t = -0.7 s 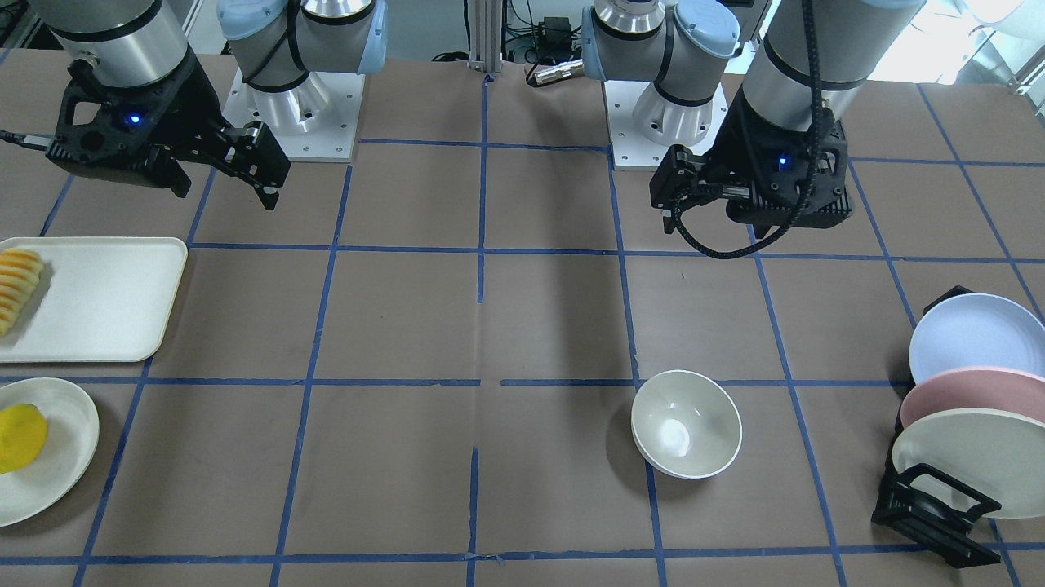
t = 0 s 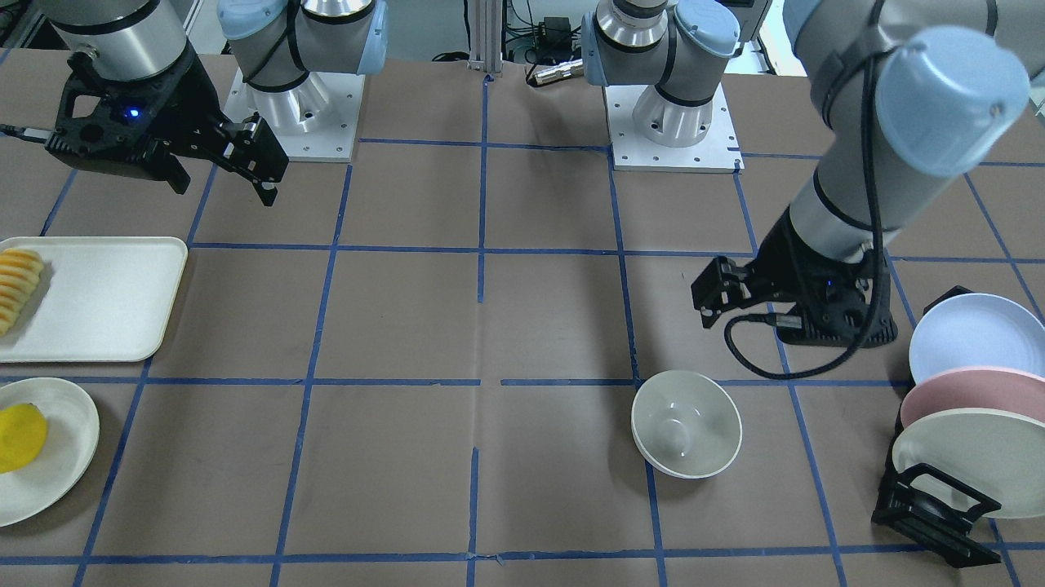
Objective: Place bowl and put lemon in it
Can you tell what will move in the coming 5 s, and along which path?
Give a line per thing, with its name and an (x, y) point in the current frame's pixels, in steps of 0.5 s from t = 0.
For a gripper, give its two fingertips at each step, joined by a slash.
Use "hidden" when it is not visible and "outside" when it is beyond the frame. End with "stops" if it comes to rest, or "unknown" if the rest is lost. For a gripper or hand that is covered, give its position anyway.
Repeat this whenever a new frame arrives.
white bowl: (686, 424) (686, 424) (686, 424) (683, 426) (679, 428) (670, 428) (600, 404) (531, 379) (486, 365) stops
yellow lemon: (16, 437) (16, 437) (16, 437) (16, 437) (16, 437) (16, 437) (16, 440) (15, 442) (30, 431) (73, 395) (115, 360)
robot's left gripper: (783, 322)/(705, 319) (802, 433)/(733, 429) (780, 442)/(718, 437) (758, 438)/(704, 435) (722, 441)/(717, 441) (716, 437)/(716, 437) (605, 398)/(605, 398) (554, 374)/(554, 374) (531, 373)/(531, 373) (532, 377)/(526, 377) (595, 375)/(533, 374)
robot's right gripper: (271, 202)/(191, 190) (232, 229)/(152, 219) (104, 328)/(23, 320) (49, 395)/outside (40, 428)/outside (21, 425)/outside (29, 424)/outside (50, 437)/outside (24, 443)/outside outside (88, 349)/(31, 341)

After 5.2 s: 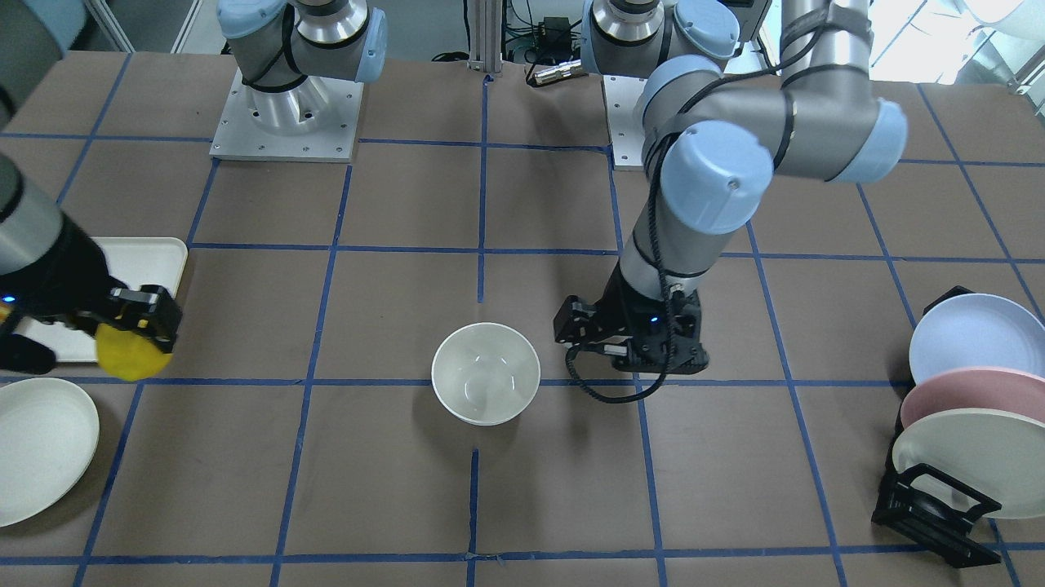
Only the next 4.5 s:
yellow lemon: (131, 347) (279, 349) (419, 351) (482, 354) (481, 369) (480, 383) stops
robot's left gripper: (641, 356)/(573, 352) (727, 266)/(649, 259) (729, 250)/(652, 244) (736, 250)/(659, 245) stops
robot's right gripper: (165, 344)/(109, 336) (345, 331)/(293, 322) (443, 348)/(395, 340) (499, 360)/(456, 354) (501, 365)/(460, 361) (504, 382)/(464, 377) (504, 384)/(460, 379) (492, 376)/(427, 367) (358, 325)/(286, 305) (273, 239)/(194, 225)

